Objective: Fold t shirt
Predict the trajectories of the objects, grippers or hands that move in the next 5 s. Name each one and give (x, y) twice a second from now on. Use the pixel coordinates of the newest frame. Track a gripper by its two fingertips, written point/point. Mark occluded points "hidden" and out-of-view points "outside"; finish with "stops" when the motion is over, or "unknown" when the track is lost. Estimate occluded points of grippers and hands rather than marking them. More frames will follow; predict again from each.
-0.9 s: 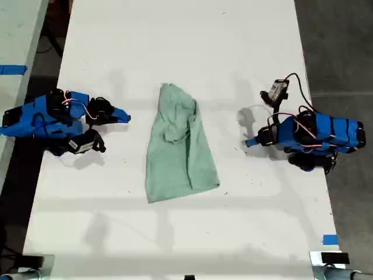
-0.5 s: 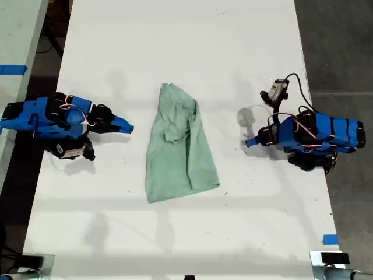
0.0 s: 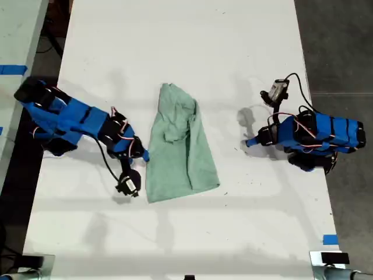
green t-shirt: (178, 149) (178, 149) (173, 151) (168, 154) stops
robot's left gripper: (134, 162)/(143, 161) (146, 174)/(158, 173) (149, 177)/(149, 177) (139, 175)/(139, 175) (164, 168)/(165, 168) (168, 170)/(176, 172) (165, 173)/(173, 174) (129, 131)/(129, 131) (127, 135)/(128, 135) stops

